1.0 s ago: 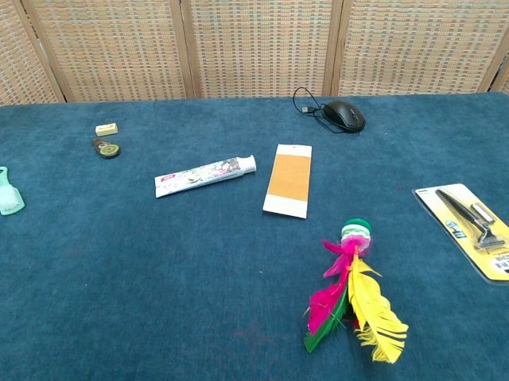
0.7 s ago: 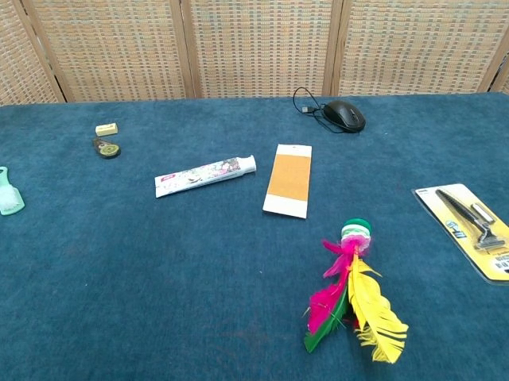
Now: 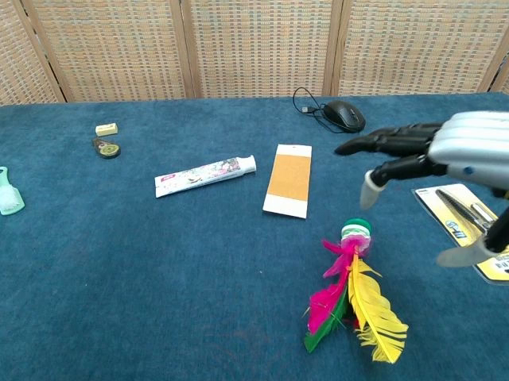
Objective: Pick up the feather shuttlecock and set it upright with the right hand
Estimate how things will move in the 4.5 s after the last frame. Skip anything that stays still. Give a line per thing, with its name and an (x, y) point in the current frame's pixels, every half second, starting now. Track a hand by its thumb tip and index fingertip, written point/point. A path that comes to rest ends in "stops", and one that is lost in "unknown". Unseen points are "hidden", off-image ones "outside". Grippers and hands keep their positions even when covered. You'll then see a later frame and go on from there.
colorful feather shuttlecock: (356, 292) (356, 292) (353, 292) (345, 293) (328, 279) (321, 210) (355, 183) (367, 164) (391, 173) (418, 176)
right robot hand: (439, 260)/(364, 207) (366, 305)/(302, 271) (345, 309)/(301, 283) (329, 303)/(314, 290) (309, 274)/(308, 264) (318, 192)/(317, 181) (352, 160)/(352, 152) (371, 137)/(371, 134) (398, 144)/(400, 139) (439, 132)/(418, 96)

